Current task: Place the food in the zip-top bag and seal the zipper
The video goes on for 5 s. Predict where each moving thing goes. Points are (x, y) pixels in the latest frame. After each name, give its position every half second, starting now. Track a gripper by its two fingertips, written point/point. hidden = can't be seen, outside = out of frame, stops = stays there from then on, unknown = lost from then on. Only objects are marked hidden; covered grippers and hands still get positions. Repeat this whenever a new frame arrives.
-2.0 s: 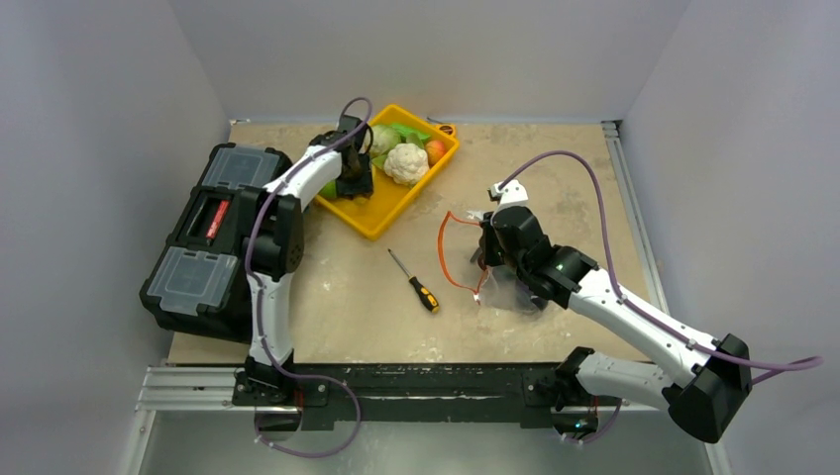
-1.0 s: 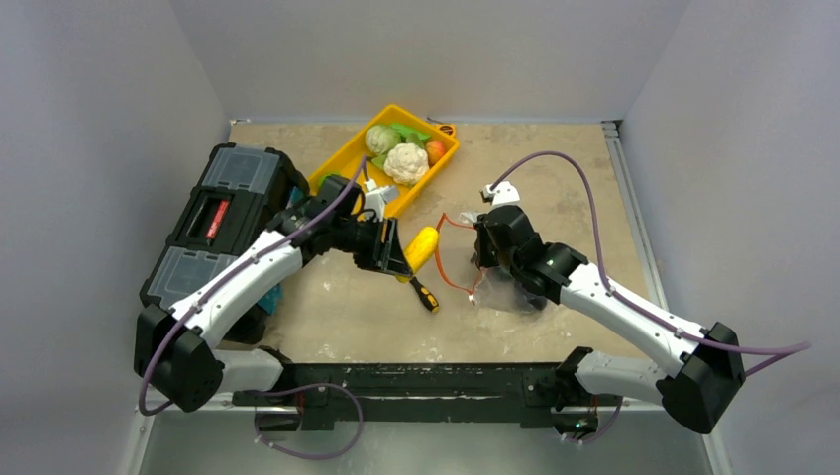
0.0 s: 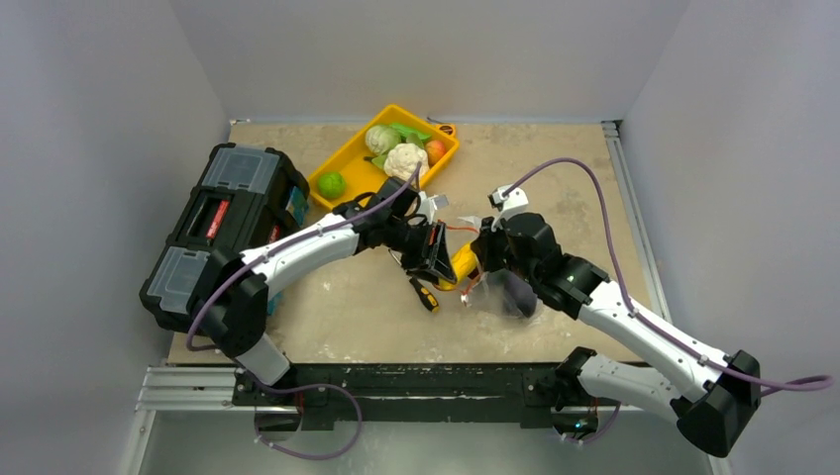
yellow corn cob: (461, 265) (470, 266) stops
round bright green fruit: (331, 185) (331, 185) (331, 185) (331, 185) hidden hidden (331, 185) hidden hidden (354, 197) (398, 216)
robot's left gripper: (444, 282)/(455, 280) (459, 268)/(471, 265) (459, 265)/(476, 263) (422, 251)/(438, 252) (369, 222)/(398, 219) (349, 193)/(386, 198) (335, 173)/(363, 193) (322, 166)/(349, 188) (327, 177)/(344, 192) (340, 181)/(358, 189) (390, 207)/(406, 208)

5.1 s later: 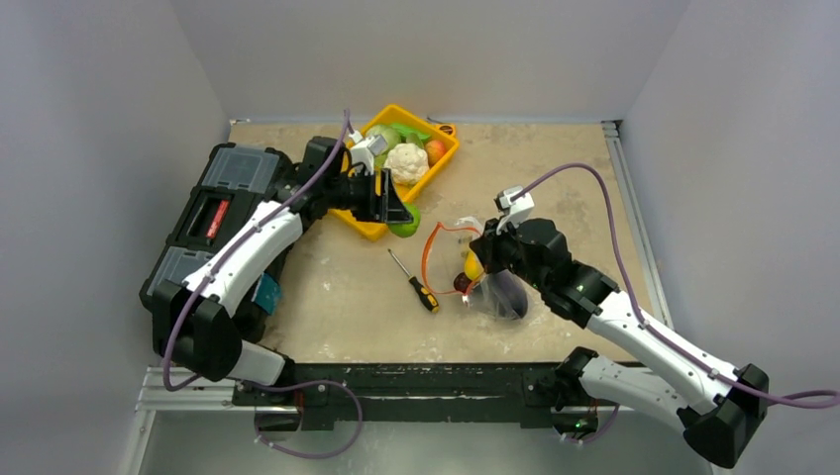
clear zip-top bag with orange zipper: (478, 270) (469, 269) (467, 270) (467, 270) (468, 270) (468, 265) (461, 252) (418, 256) (366, 274) (358, 283) (361, 284)
yellow corn cob: (474, 264) (467, 262) (468, 263) (470, 263) (470, 262) (467, 258) (453, 248) (409, 250) (366, 271) stops
round bright green fruit: (404, 219) (434, 254) (448, 275) (452, 285) (453, 287) (461, 289) (470, 292) (428, 296) (379, 313) (371, 319) (374, 319)
dark purple eggplant: (508, 294) (499, 293) (494, 291) (494, 290) (494, 290) (485, 286) (459, 278) (415, 284) (364, 303) (352, 308) (355, 310)
dark red plum: (462, 282) (455, 282) hidden hidden hidden hidden hidden hidden hidden (353, 303) (353, 304)
dark green avocado: hidden hidden hidden hidden (461, 268) (457, 269) (443, 268) (400, 270) (350, 281) stops
robot's left gripper: (398, 217)/(412, 218) (433, 249)/(444, 255) (435, 255)/(451, 262) (425, 252)/(443, 260) (409, 278)/(426, 284) (447, 269)/(448, 269) (450, 261)/(451, 262) (391, 251)/(393, 252) (316, 266)/(320, 267) (321, 271)/(339, 273) (326, 275)/(332, 275)
robot's right gripper: (470, 244)/(472, 243) (466, 240)/(467, 239) (467, 238)/(468, 237) (467, 238)/(468, 237) (466, 238)/(468, 238) (471, 236)/(473, 236) (485, 228)/(486, 228) (425, 229)/(427, 228) (359, 253)/(360, 253) (361, 263)/(362, 263) (364, 260)/(365, 260)

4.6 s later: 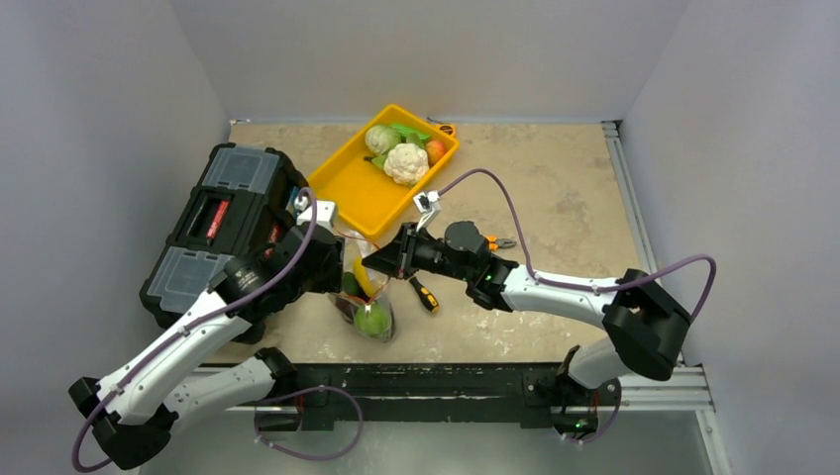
clear zip-top bag with orange zipper: (360, 285) (361, 283) (345, 280) (341, 272) (339, 271) (342, 270) (345, 271) (349, 273) (343, 271) (337, 269) (350, 274)
yellow corn cob: (364, 277) (364, 277) (355, 272) (359, 269) (347, 266) (350, 266) (355, 268) (362, 270) (359, 269) (351, 270) (360, 278)
round bright green fruit: (373, 319) (374, 319) (355, 318) (343, 314) (342, 309) (344, 307) (343, 310) (340, 313) (332, 311) (321, 310) (338, 309)
orange peach: (434, 151) (434, 151) (434, 151) hidden hidden (434, 156) hidden hidden hidden hidden (449, 196)
pale green cabbage: (382, 139) (382, 139) (382, 139) (382, 139) (382, 139) (383, 138) (390, 141) (399, 144) (410, 154) (415, 160) (414, 161)
yellow plastic tray: (385, 171) (385, 171) (385, 171) (385, 171) (385, 171) (385, 171) (388, 172) (392, 174) (399, 182) stops
white cauliflower: (406, 163) (406, 163) (406, 163) (406, 163) (406, 162) (407, 162) (408, 167) (412, 173) (417, 185) (418, 193) (417, 193)
green cucumber: (411, 134) (411, 134) (411, 134) (411, 134) (411, 133) (409, 132) (416, 136) (425, 140) (438, 152) (444, 158) (444, 157)
dark purple eggplant: (353, 308) (356, 311) (351, 312) (334, 299) (327, 294) (329, 294) (331, 297) (333, 300) (330, 297) (324, 293) (328, 300)
dark red plum: (353, 303) (353, 304) (341, 298) (336, 289) hidden hidden hidden (339, 287) (332, 283) (326, 280) (343, 282)
dark green avocado: (349, 283) (347, 286) (337, 281) (339, 269) (331, 272) (334, 272) (337, 272) (341, 272) (339, 266) (334, 264) (345, 270)
robot's left gripper: (319, 270)/(341, 273) (327, 276)/(329, 276) (315, 265)/(317, 265) (307, 249)/(308, 249) (316, 249)/(317, 249) (325, 247)/(326, 248) (329, 248)/(330, 248) (330, 250)/(332, 251) (329, 253)/(331, 253) (308, 241)/(310, 242) (365, 258)/(366, 258)
robot's right gripper: (362, 261)/(363, 261) (365, 260)/(366, 259) (360, 221)/(382, 211) (401, 154)/(426, 151) (409, 136)/(430, 134) (433, 142)/(451, 140) (430, 148)/(447, 145) (438, 169)/(455, 165) (445, 192)/(463, 188) (445, 196)/(470, 191) (439, 190)/(464, 185)

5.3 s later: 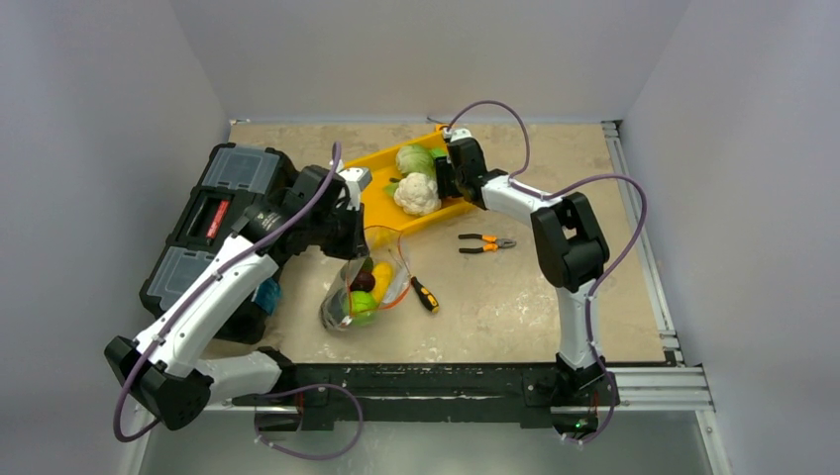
clear zip-top bag with orange zipper: (365, 277) (358, 276) (352, 273) (353, 273) (352, 275) stops
yellow corn cob: (379, 282) (376, 279) (366, 274) stops
orange peach: (449, 196) (450, 196) hidden hidden (405, 230) (374, 261) (368, 268) (370, 283) stops
dark purple eggplant: (339, 308) (335, 308) (330, 306) (327, 307) (326, 308) (324, 308) stops
dark red plum: (362, 281) (357, 280) (349, 277) (349, 279) (349, 279) (348, 279) (347, 280) (345, 282) (344, 285) stops
dark green avocado: (362, 269) (358, 269) (345, 267) stops
robot's left gripper: (367, 252)/(368, 252) (355, 249)/(356, 249) (329, 242)/(331, 242) (350, 245)/(351, 245) (345, 249)/(346, 249) (344, 248)/(346, 249) (344, 248)/(345, 249) (343, 248)/(345, 248) (342, 250)/(343, 250) stops
robot's right gripper: (442, 188)/(459, 185) (443, 189)/(461, 185) (446, 174)/(465, 171) (450, 180)/(469, 178) (412, 233)/(425, 219) (367, 277)/(376, 257) (353, 278)/(370, 248) (354, 274)/(374, 243) (366, 235)/(397, 207) (440, 165)/(479, 164) (419, 145)/(454, 148)

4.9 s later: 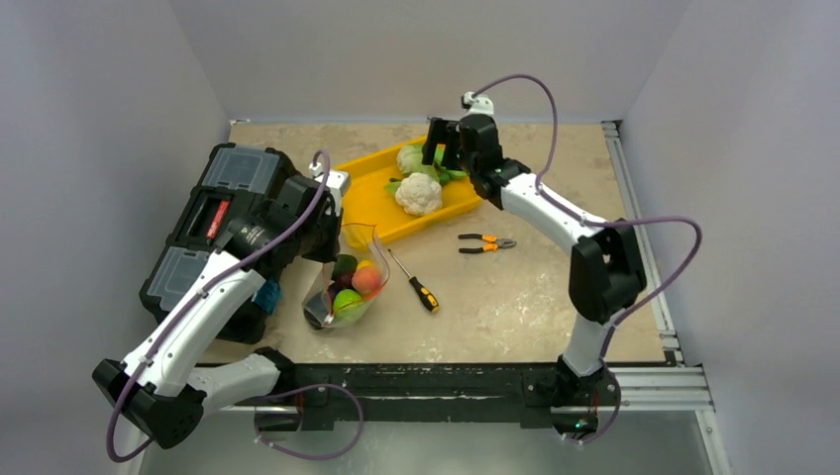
yellow corn cob: (362, 276) (362, 276) (360, 273) (359, 270) (360, 270) (360, 270) (356, 269) (345, 259) (354, 271) (362, 272) (361, 277)
orange peach: (366, 281) (365, 280) (362, 277) (359, 272) (360, 273) (360, 273) (358, 273) (352, 269) (362, 279) (365, 281) (365, 285)
pale green cabbage: (415, 161) (415, 161) (415, 161) (416, 160) (418, 161) (418, 160) (420, 143) (421, 147) (420, 147) (422, 149) (427, 159)
dark red plum: (340, 287) (338, 287) (335, 287) (331, 288) (332, 289) (332, 289) (332, 287) (325, 269) (334, 281) stops
dark green avocado: (344, 268) (343, 267) (340, 266) (335, 265) (335, 265) (335, 265) (330, 265) (326, 253) (332, 264) stops
robot's left gripper: (337, 248)/(338, 249) (334, 248)/(336, 248) (323, 243)/(324, 243) (317, 241)/(318, 241) (319, 243)/(320, 243) (320, 245)/(322, 245) (313, 246)/(315, 246) (320, 237)/(322, 237) (331, 248)/(332, 248) (327, 242)/(328, 242) (333, 250)/(334, 251)
robot's right gripper: (423, 149)/(458, 152) (415, 154)/(448, 151) (431, 156)/(460, 147) (425, 155)/(450, 145) (398, 147)/(430, 139) (402, 159)/(424, 153) (409, 134)/(422, 131) (410, 140)/(425, 137) (408, 141)/(424, 137) (410, 141)/(426, 137) (415, 155)/(432, 150)

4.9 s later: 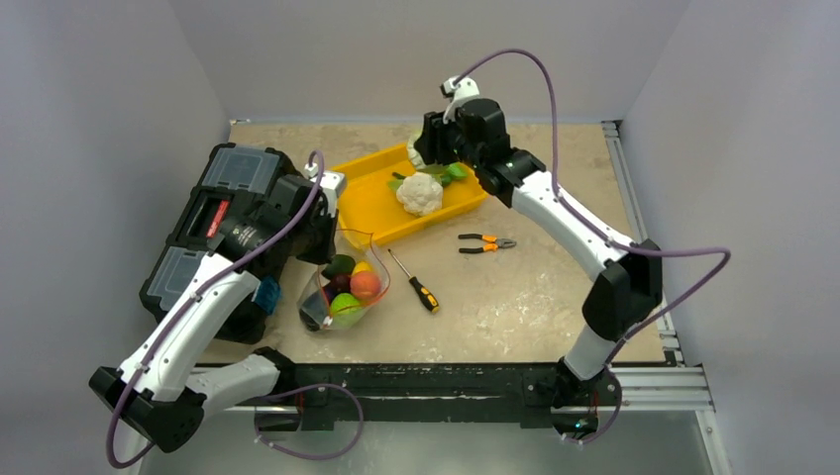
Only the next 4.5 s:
pale green cabbage: (428, 151) (419, 217) (376, 249) (349, 265) (343, 269) (360, 278) (348, 273) (344, 277) (339, 288) (337, 291)
robot's right gripper: (418, 145)/(435, 140) (409, 214)/(424, 205) (379, 238)/(390, 223) (340, 272)/(349, 253) (338, 269)/(349, 252) (354, 281)/(365, 267) (345, 276)/(357, 261) (332, 286)/(356, 255) (338, 279)/(364, 247) (352, 268)/(381, 239)

